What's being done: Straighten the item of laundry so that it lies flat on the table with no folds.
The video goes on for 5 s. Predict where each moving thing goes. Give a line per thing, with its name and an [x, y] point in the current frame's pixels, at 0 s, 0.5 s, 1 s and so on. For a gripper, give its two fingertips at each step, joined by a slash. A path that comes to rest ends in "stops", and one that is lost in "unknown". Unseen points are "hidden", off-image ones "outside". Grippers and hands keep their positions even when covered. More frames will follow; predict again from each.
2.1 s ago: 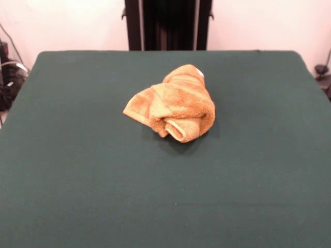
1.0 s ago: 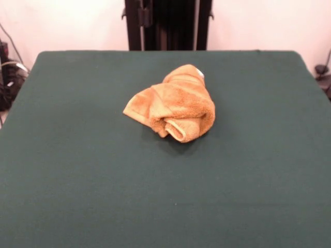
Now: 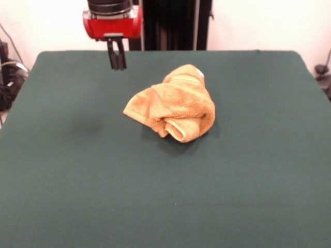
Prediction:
gripper: [122, 68]/[122, 68] [128, 81]/[128, 81] [145, 88]/[124, 91] [147, 93]/[125, 97] [143, 97]/[120, 101] [145, 105]/[122, 108] [148, 101]/[127, 105] [155, 104]/[135, 108] [148, 105]/[129, 109] [134, 106]/[115, 109] [135, 109]/[116, 112]

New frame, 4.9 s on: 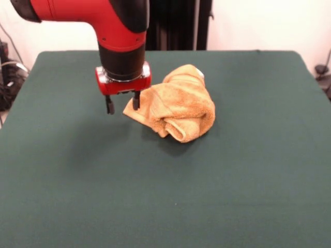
gripper: [134, 109]/[116, 112] [140, 112]/[122, 115] [140, 112]/[122, 116] [140, 113]/[122, 116] [129, 115]/[129, 115] [129, 115]/[129, 115] [129, 115]/[129, 115] [128, 114]/[128, 114] [126, 106]/[126, 106] [125, 97]/[125, 97] [125, 97]/[125, 97]

